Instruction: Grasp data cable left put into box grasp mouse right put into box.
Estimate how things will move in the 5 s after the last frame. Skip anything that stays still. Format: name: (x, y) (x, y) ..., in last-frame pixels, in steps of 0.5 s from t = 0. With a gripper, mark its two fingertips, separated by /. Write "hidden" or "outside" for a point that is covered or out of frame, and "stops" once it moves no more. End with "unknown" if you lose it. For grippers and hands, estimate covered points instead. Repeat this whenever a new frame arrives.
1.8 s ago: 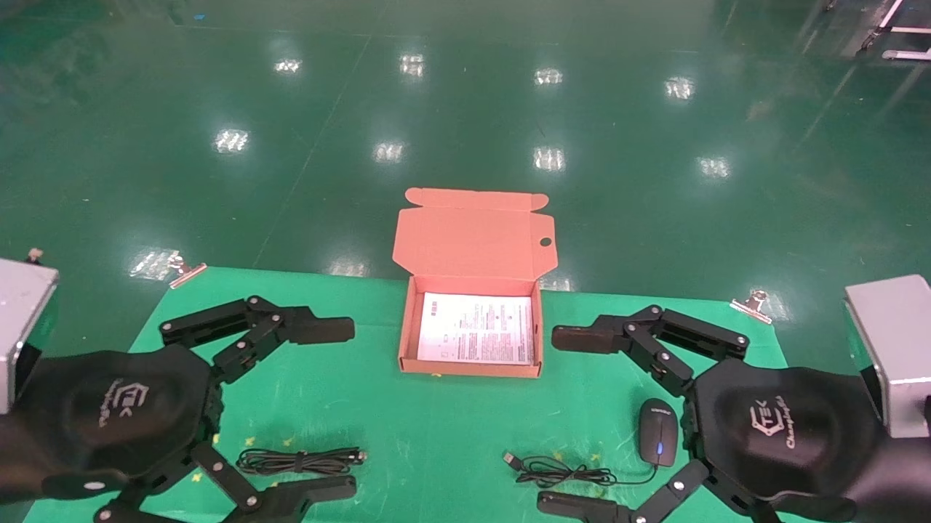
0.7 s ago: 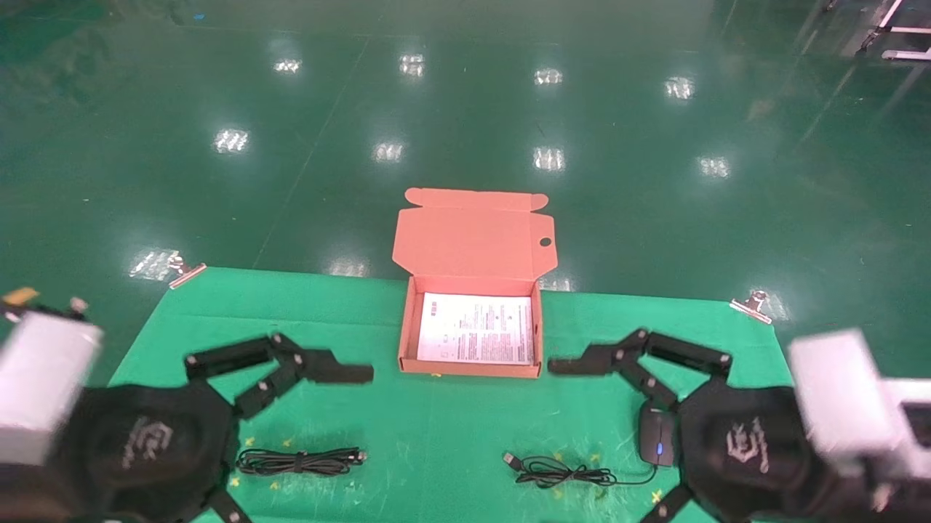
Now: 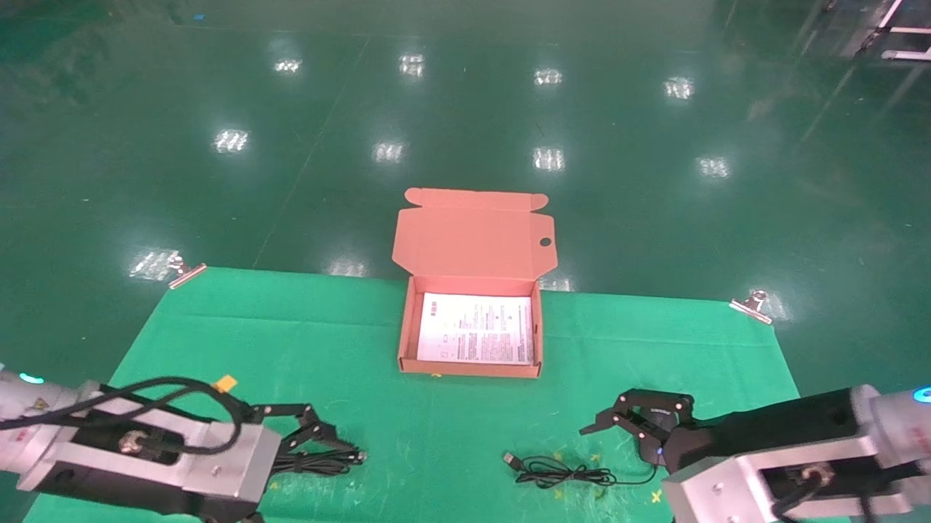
black coiled data cable: (300, 461) (300, 461) (300, 461) (300, 461) (300, 461) (300, 461) (300, 463) (300, 452) (301, 433) (305, 394) (325, 275)
black wired mouse: (656, 433) (656, 433) (656, 433) (656, 433) (656, 433) (656, 433) (656, 433) (654, 428) (651, 420) (635, 389) (570, 275)
robot's left gripper: outside/(351, 465) outside/(310, 468) (273, 510)/(297, 446) (289, 498)/(302, 439) (288, 503)/(297, 445) (287, 503)/(295, 448) (291, 497)/(297, 454) (295, 486)/(298, 466) (296, 479)/(297, 472) (298, 412)/(299, 405) (314, 289)/(314, 282)
robot's right gripper: outside/(585, 443) (650, 522)/(614, 453) (636, 508)/(605, 446) (603, 506)/(582, 445) (604, 501)/(584, 444) (604, 499)/(584, 444) (599, 494)/(584, 449) (592, 482)/(585, 461) (589, 473)/(587, 467) (606, 383)/(606, 380) (586, 216)/(587, 213)

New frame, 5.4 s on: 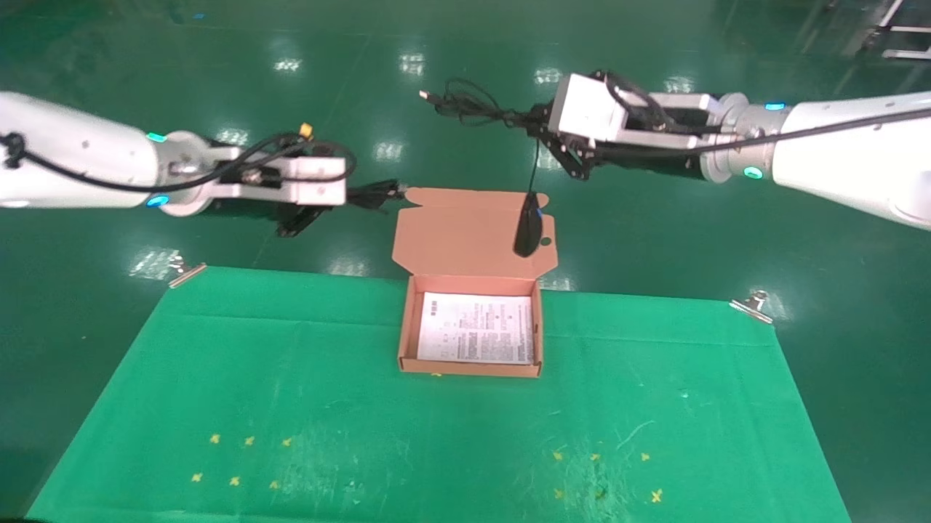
black coiled data cable: (343, 195) (346, 150) (329, 193) (295, 238) (289, 251) (289, 251) (297, 253) (334, 262) (372, 271) (407, 281) (437, 296)
black wired mouse: (528, 225) (498, 183) (486, 224) (483, 275) (467, 299) (465, 329) (459, 343) (462, 345) stops
robot's left gripper: (328, 210)/(328, 203) (328, 165)/(328, 157) (308, 210)/(308, 203) (278, 253)/(278, 246) (272, 263)/(272, 257) (272, 264)/(272, 257) (272, 264)/(272, 257) (276, 265)/(276, 259) (319, 278)/(319, 271) (398, 290)/(399, 284) (445, 307)/(445, 301)
robot's right gripper: (523, 132)/(524, 129) (484, 103)/(485, 99) (472, 148)/(472, 144) (462, 202)/(462, 199) (454, 244)/(455, 241) (446, 272)/(447, 269) (469, 295)/(470, 293) (477, 305)/(478, 303) (494, 306)/(497, 296) (550, 276)/(560, 248) (606, 265)/(627, 217)

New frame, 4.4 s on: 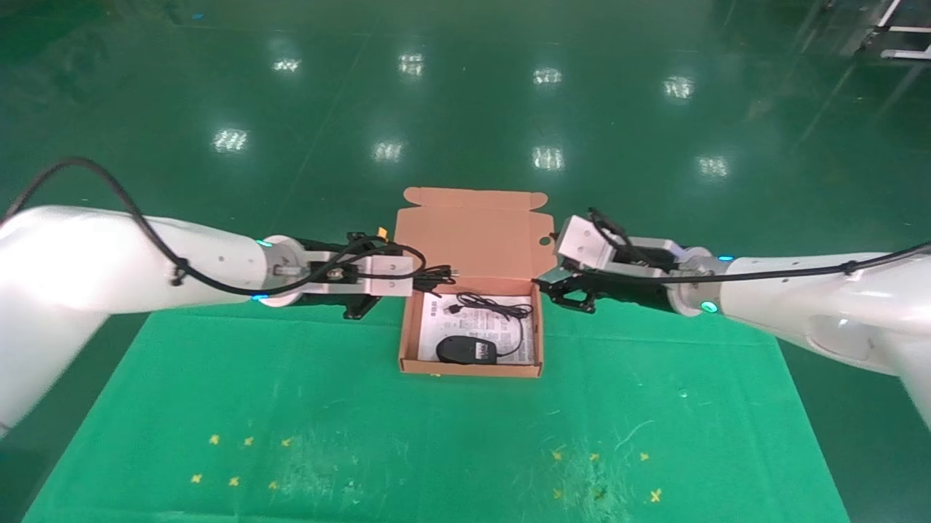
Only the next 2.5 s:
black coiled data cable: (402, 278) (431, 293) (461, 309) (473, 317) stops
robot's left gripper: (383, 288)/(384, 282) (438, 304)/(439, 298) (463, 316)/(463, 310) (466, 318)/(467, 310) (461, 284)/(462, 260) (462, 269)/(455, 221)
robot's right gripper: (536, 282)/(545, 258) (598, 266)/(617, 221) (617, 269)/(640, 213) (617, 273)/(639, 215) (631, 241)/(656, 180) (632, 246)/(657, 182)

